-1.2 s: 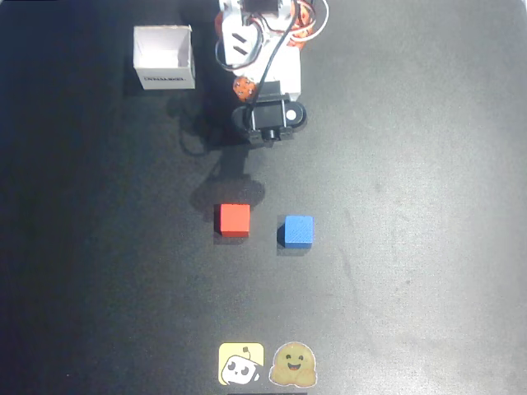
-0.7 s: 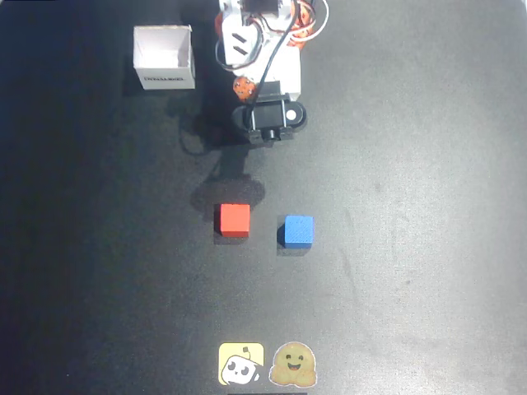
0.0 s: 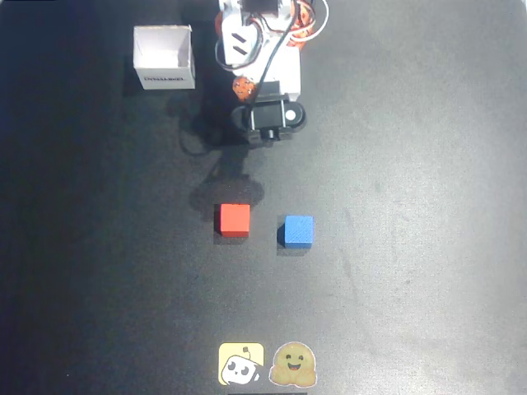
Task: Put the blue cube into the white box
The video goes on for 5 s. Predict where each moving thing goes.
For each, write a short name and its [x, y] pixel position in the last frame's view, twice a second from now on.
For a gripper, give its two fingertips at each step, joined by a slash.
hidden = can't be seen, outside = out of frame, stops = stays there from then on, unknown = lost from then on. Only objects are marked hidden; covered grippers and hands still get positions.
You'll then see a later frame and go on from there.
blue cube: [299, 232] [299, 232] [299, 232] [299, 232] [299, 232] [300, 230] [271, 194] [198, 109] [177, 73] [159, 44] [158, 48]
gripper: [266, 140]/[266, 140] [269, 137]/[269, 137] [280, 161]/[280, 155] [308, 214]/[306, 190] [314, 241]/[311, 217] [318, 252]/[317, 237] [305, 225]/[308, 210] [191, 126]/[204, 115] [130, 55]/[147, 49] [135, 53]/[151, 47] [136, 54]/[156, 44]

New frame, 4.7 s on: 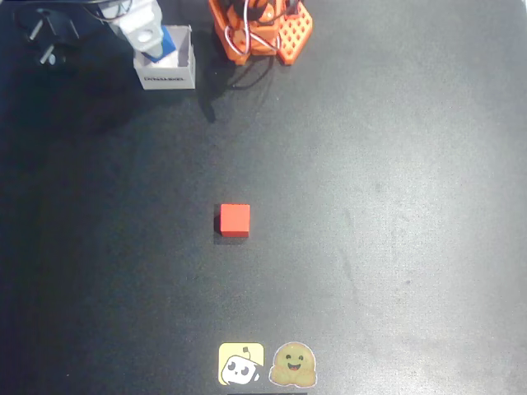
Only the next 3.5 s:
gripper: [135, 54]/[154, 46] [127, 58]/[130, 56] [212, 191]/[212, 191] [264, 157]/[264, 157] [269, 152]/[269, 152] [272, 169]/[272, 169] [271, 154]/[271, 154] [270, 140]/[270, 140]

